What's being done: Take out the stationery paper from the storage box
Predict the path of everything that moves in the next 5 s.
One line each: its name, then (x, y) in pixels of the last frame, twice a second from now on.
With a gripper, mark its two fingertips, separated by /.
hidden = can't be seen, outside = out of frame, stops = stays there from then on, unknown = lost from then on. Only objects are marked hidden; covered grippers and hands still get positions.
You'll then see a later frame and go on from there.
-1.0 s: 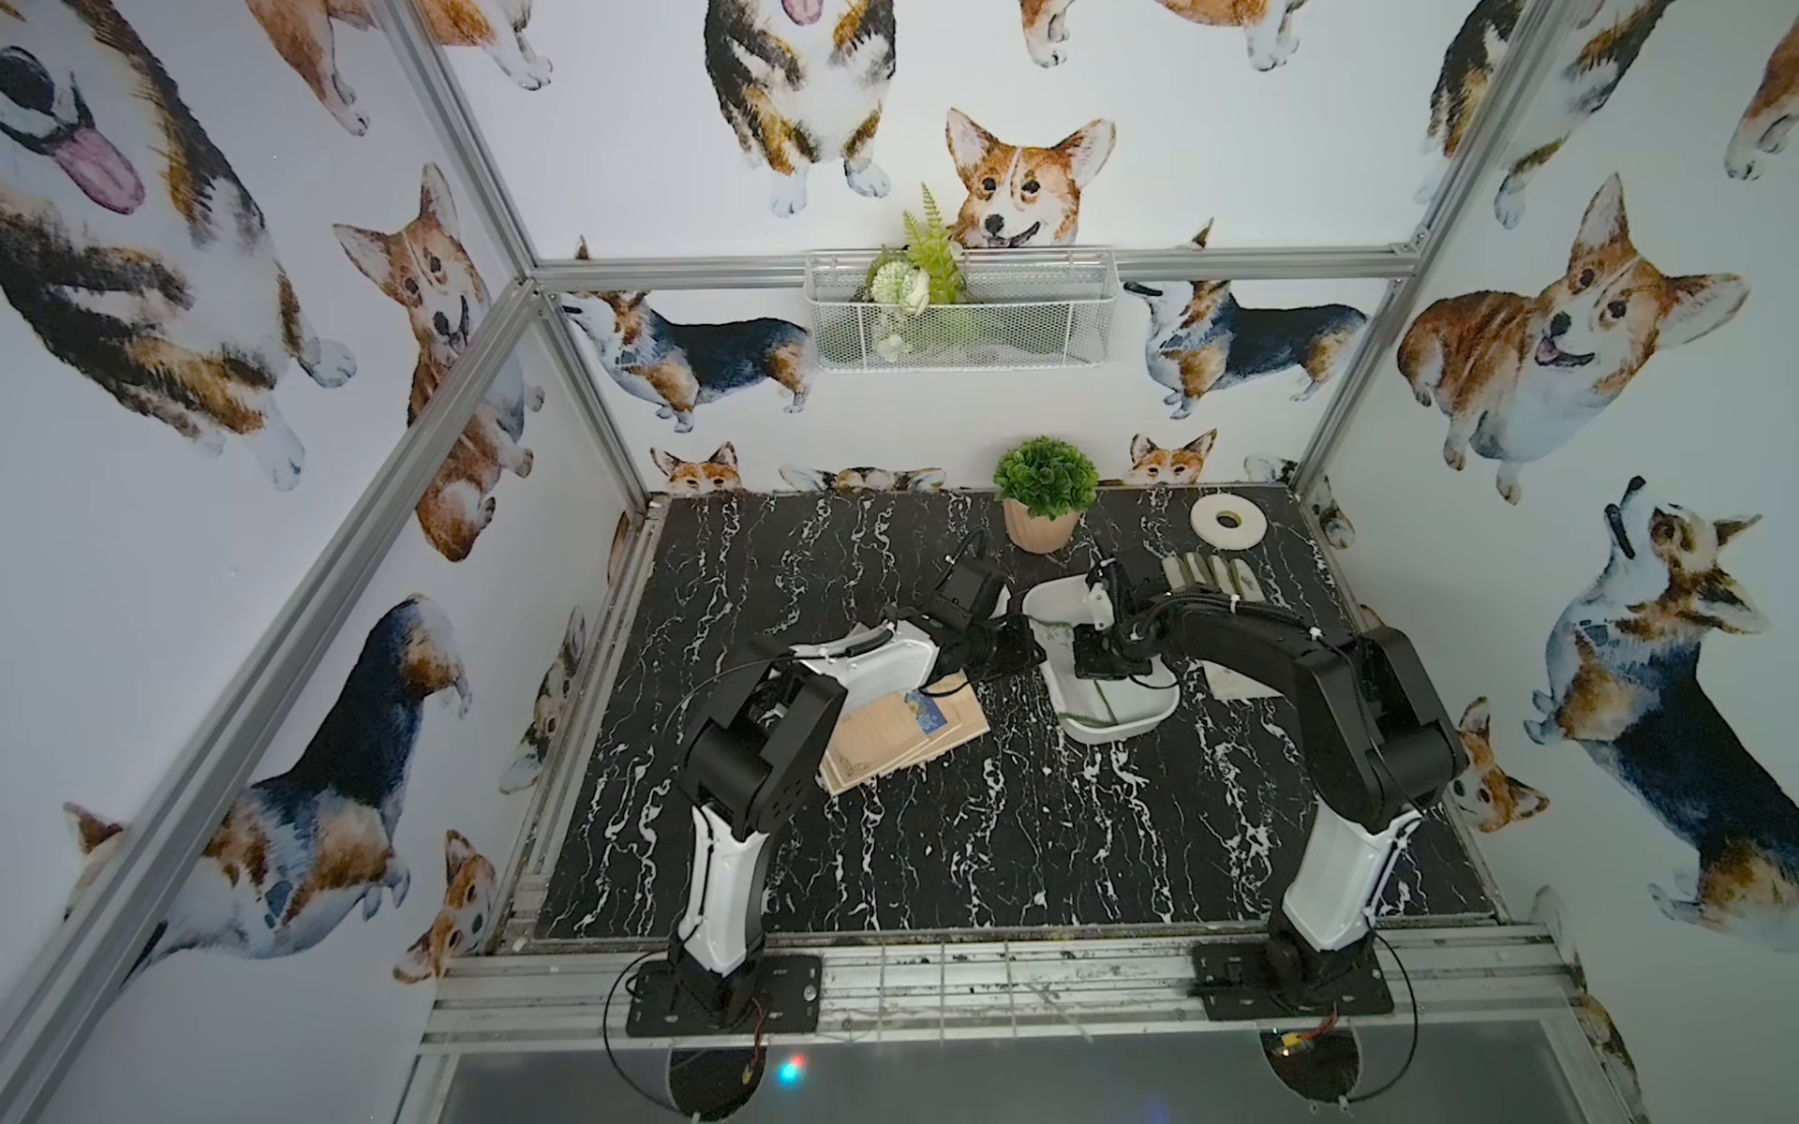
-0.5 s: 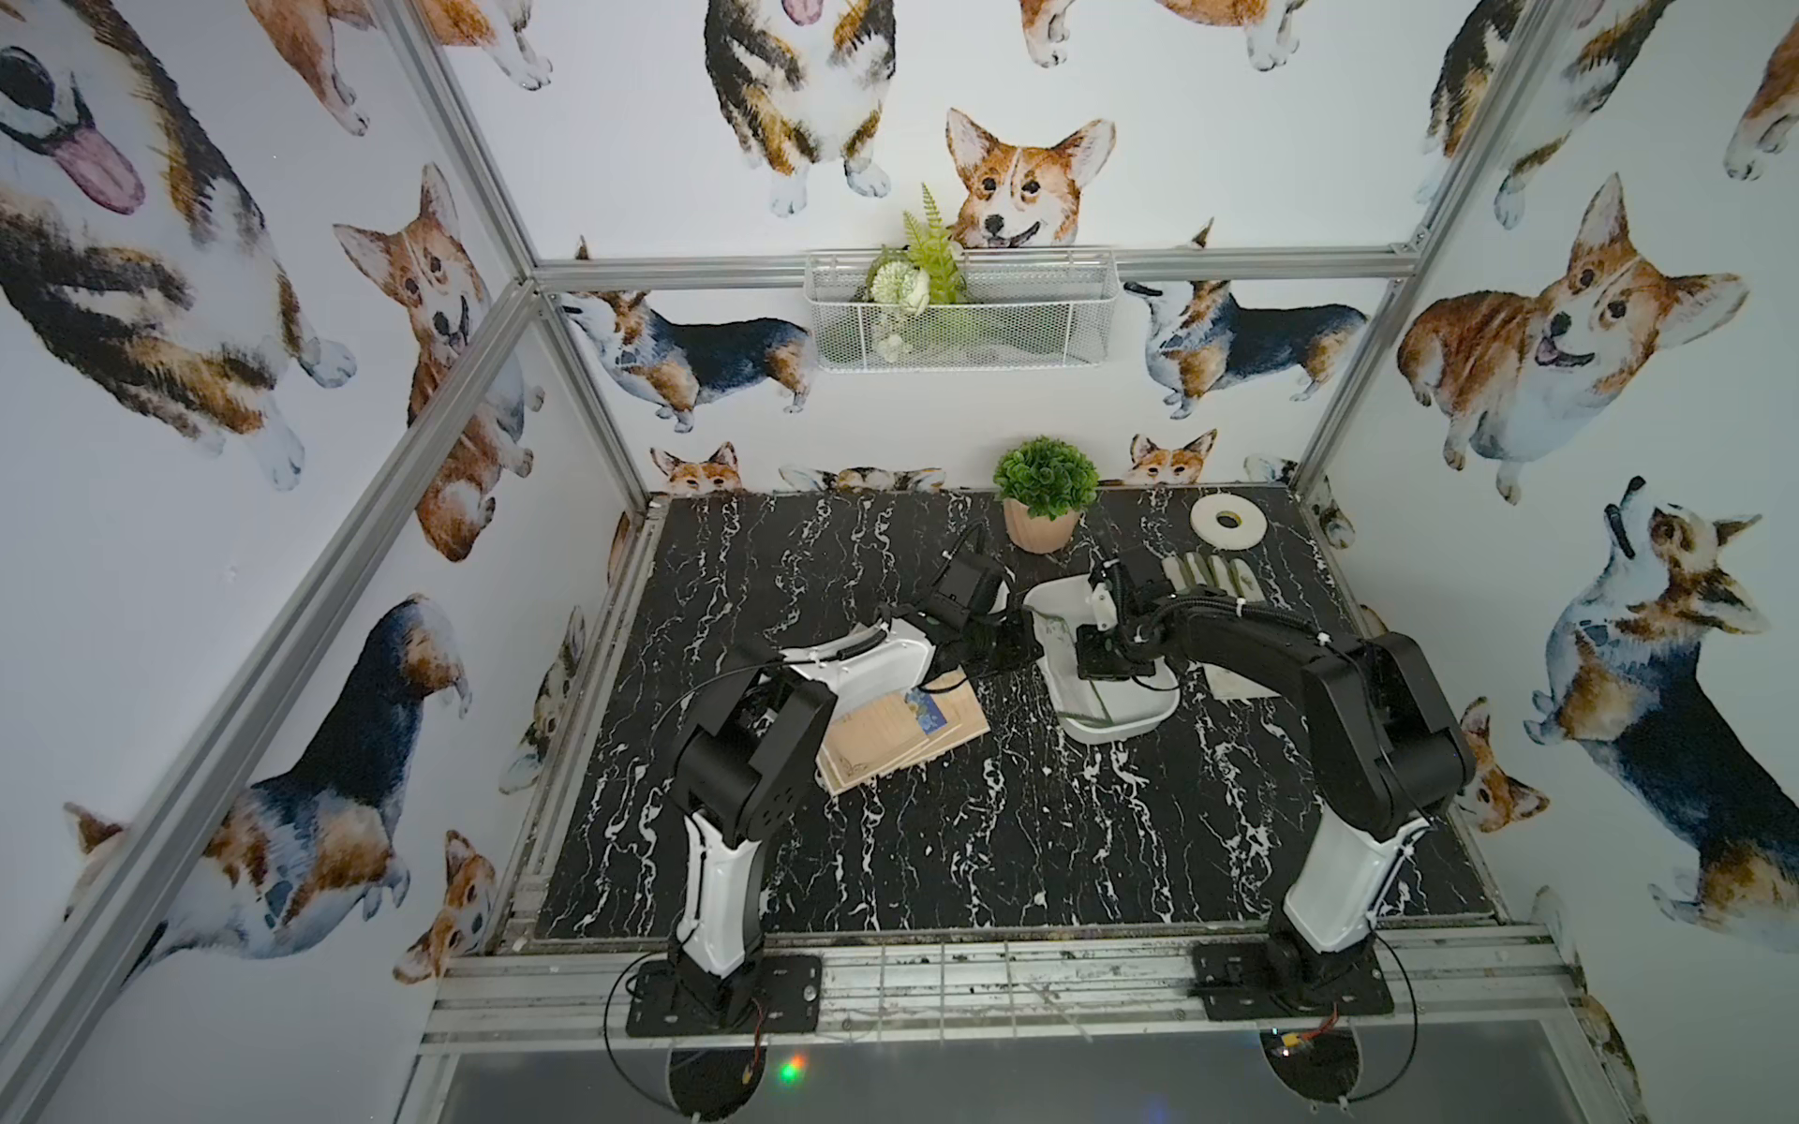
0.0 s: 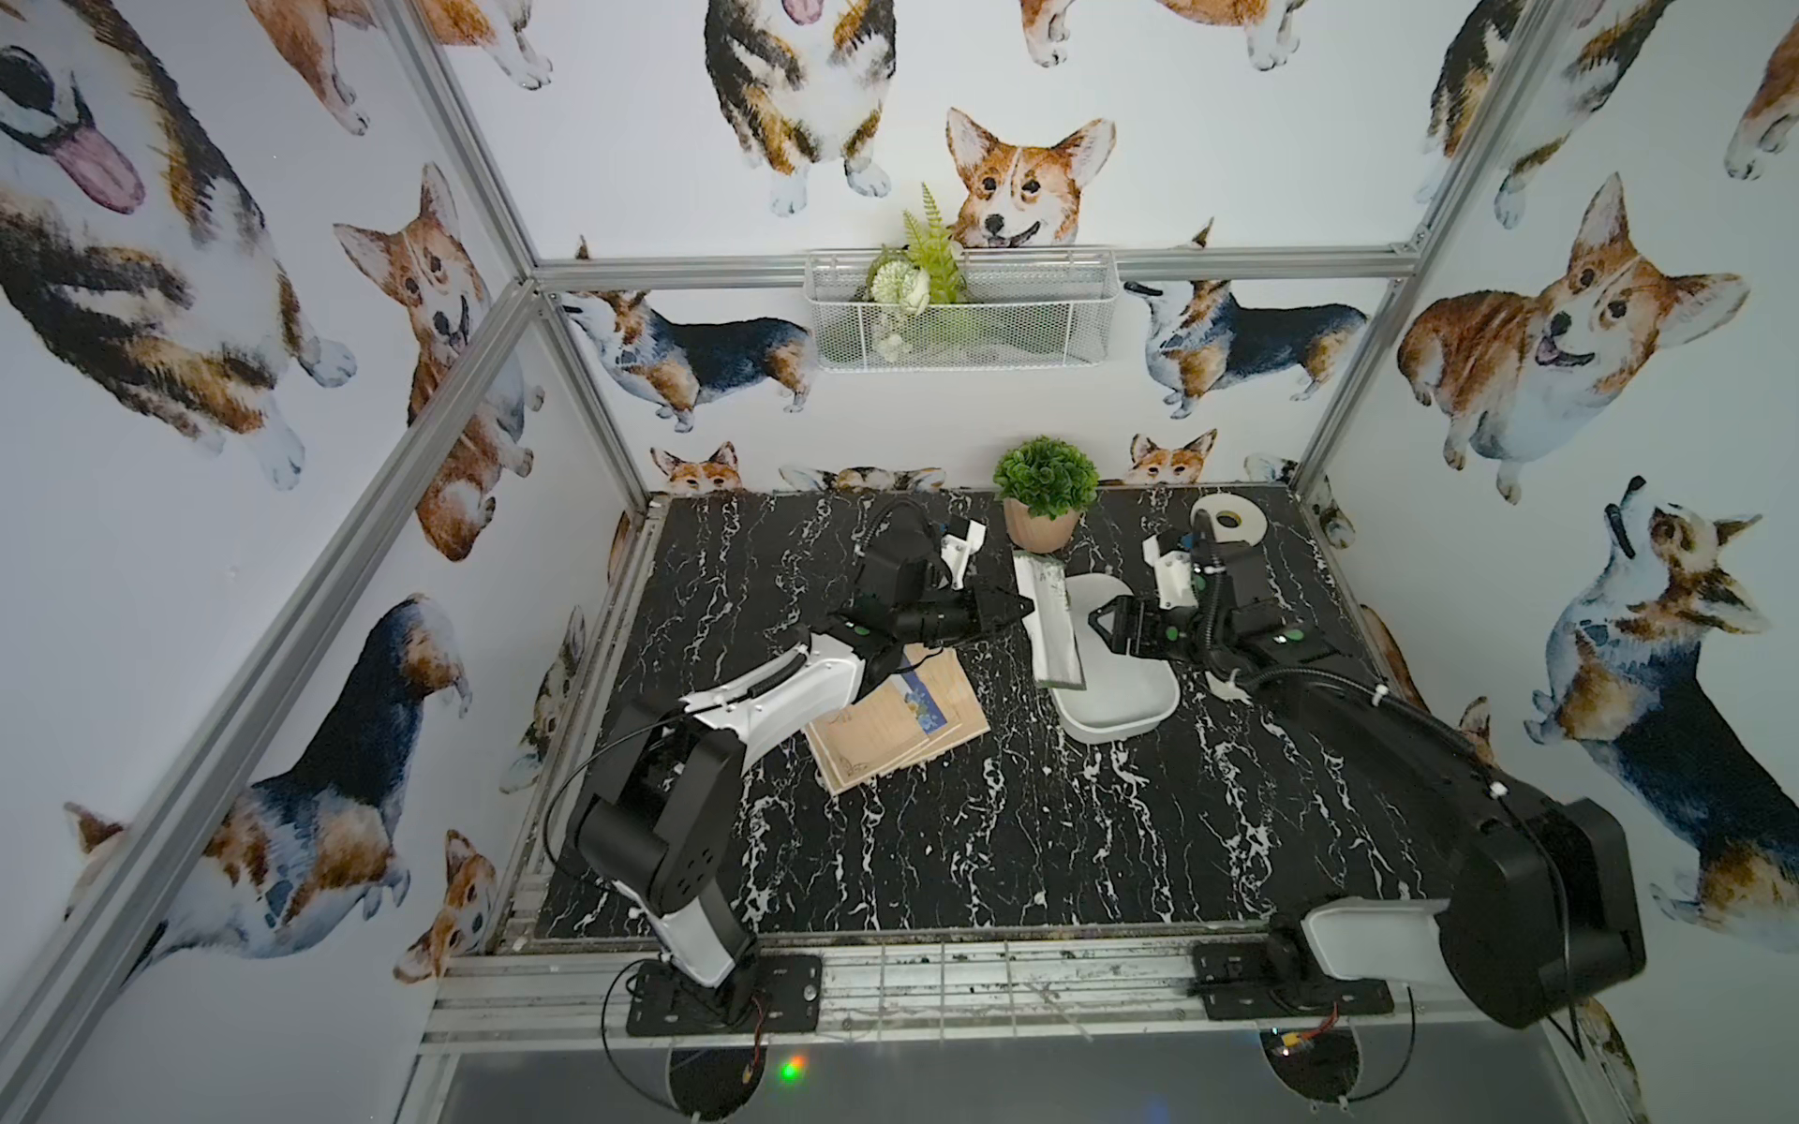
green-bordered stationery paper: (1048, 621) (1039, 605) (1029, 588) (1037, 587) (956, 593) (915, 644) (882, 691) stops
robot's left gripper: (1034, 608)/(1034, 608) (1006, 572)/(1006, 572) (1004, 572)/(1004, 572) (997, 580)/(997, 580) (925, 579)/(926, 579) (864, 666)/(865, 666) (770, 652)/(841, 640) (707, 659)/(782, 651) (721, 656)/(789, 651) stops
robot's right gripper: (1091, 619)/(1134, 624) (1091, 568)/(1079, 580) (1060, 576)/(1045, 579) (1054, 574)/(1052, 574) (1066, 570)/(1058, 580) (1077, 619)/(1103, 626) (1121, 622)/(1177, 624) (1196, 644)/(1274, 649) (1215, 674)/(1291, 684) (1208, 645)/(1280, 655) (1207, 646)/(1280, 656)

